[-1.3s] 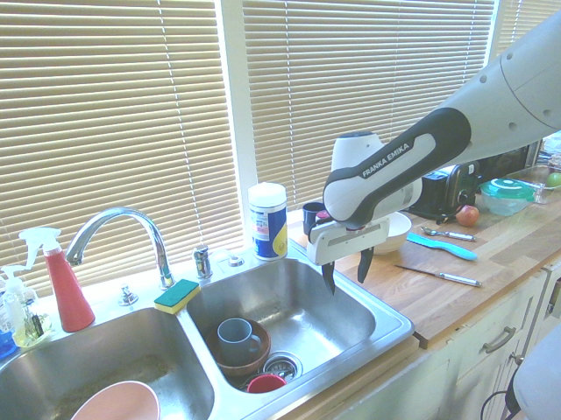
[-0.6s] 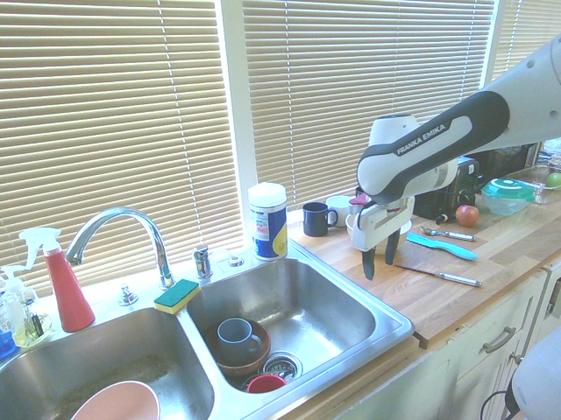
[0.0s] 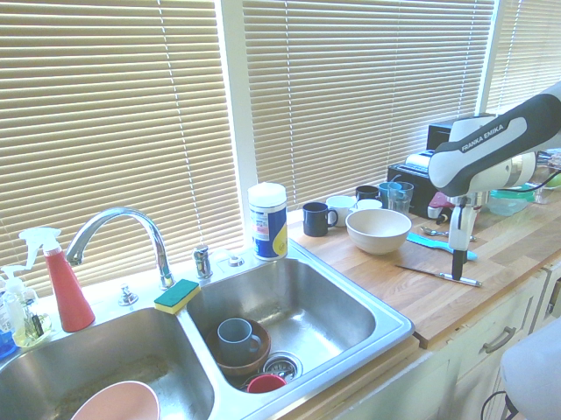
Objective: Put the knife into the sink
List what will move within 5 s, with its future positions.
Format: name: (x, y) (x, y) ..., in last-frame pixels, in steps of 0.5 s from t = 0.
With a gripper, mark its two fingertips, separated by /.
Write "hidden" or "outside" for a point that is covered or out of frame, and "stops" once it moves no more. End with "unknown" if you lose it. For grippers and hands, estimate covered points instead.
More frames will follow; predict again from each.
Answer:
knife with silver handle: (440, 276) (440, 276) (440, 276) (440, 276) (439, 275) (431, 273) (401, 274) (333, 291) (292, 313) (283, 333) (281, 349)
white robot gripper with black fingers: (456, 280)/(461, 263) (466, 292)/(470, 274) (462, 291)/(467, 274) (459, 288)/(464, 277) (459, 286)/(461, 280) (451, 284)/(454, 280) (420, 287)/(424, 282) (348, 309)/(353, 304) (302, 333)/(307, 330) (290, 354)/(295, 352) (287, 371)/(294, 368)

